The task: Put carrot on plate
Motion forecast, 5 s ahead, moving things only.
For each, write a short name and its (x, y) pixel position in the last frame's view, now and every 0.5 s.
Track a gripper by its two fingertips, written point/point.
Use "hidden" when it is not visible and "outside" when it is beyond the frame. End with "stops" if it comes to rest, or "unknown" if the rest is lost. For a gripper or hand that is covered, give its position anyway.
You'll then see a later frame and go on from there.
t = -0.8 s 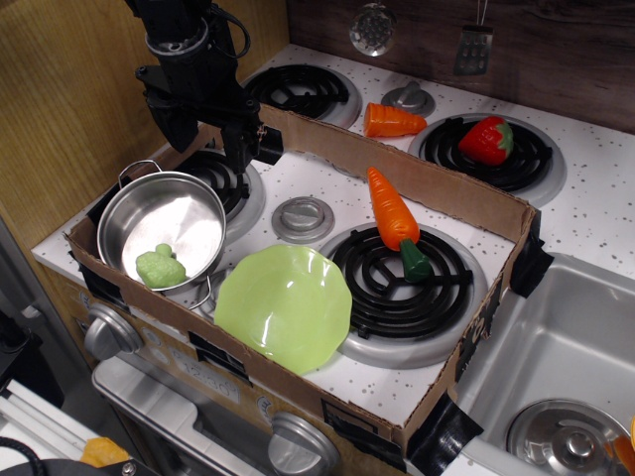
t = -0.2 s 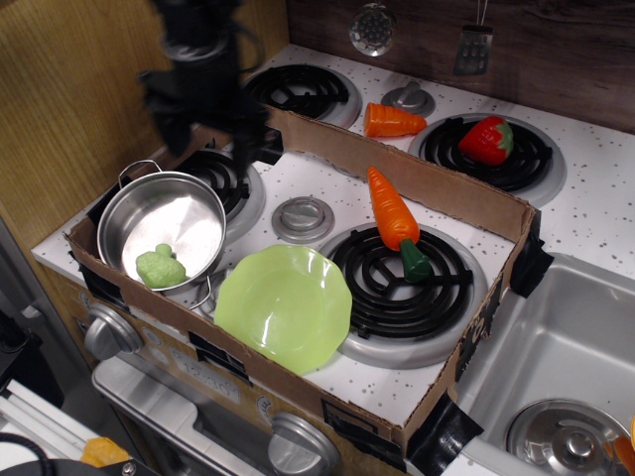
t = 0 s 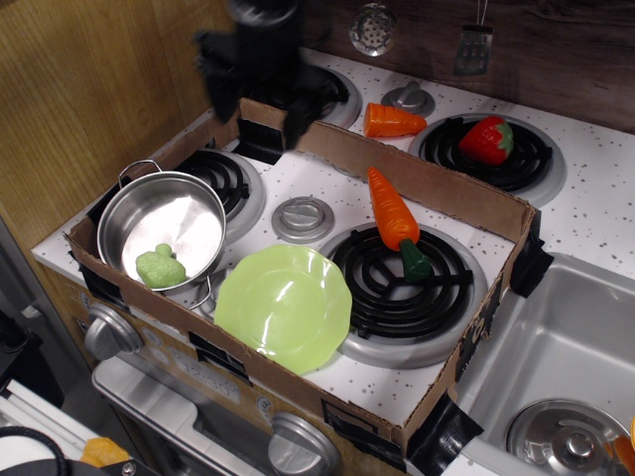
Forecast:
orange toy carrot with green stem: (397, 224) (397, 224) (397, 224) (393, 225) (382, 228) (381, 225) (365, 212) (317, 216) (300, 255) (292, 281) (292, 341)
black robot gripper: (223, 121)/(290, 148) (281, 139)/(354, 148) (323, 168)/(400, 166) (340, 209)/(415, 205) (350, 230)/(414, 225) (356, 232)/(401, 227) (334, 219)/(382, 208) (283, 228)/(327, 207) (271, 271)/(310, 244) (261, 285)/(303, 252) (244, 272)/(307, 231)

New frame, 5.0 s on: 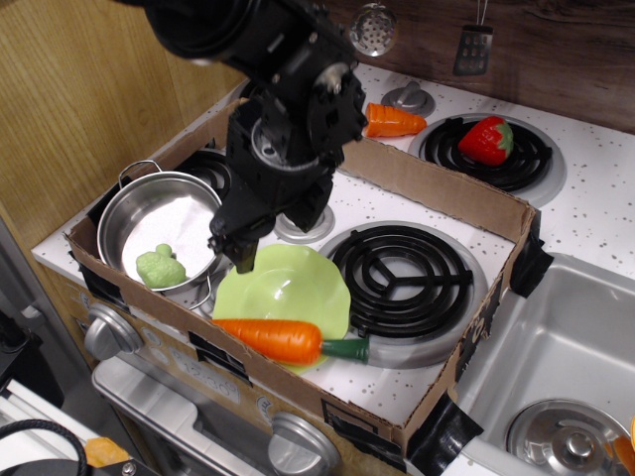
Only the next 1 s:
orange toy carrot with green stem: (292, 341) (287, 350) (285, 355)
black robot gripper: (244, 272)/(307, 231) (245, 242)/(309, 206) (245, 224)/(311, 191)

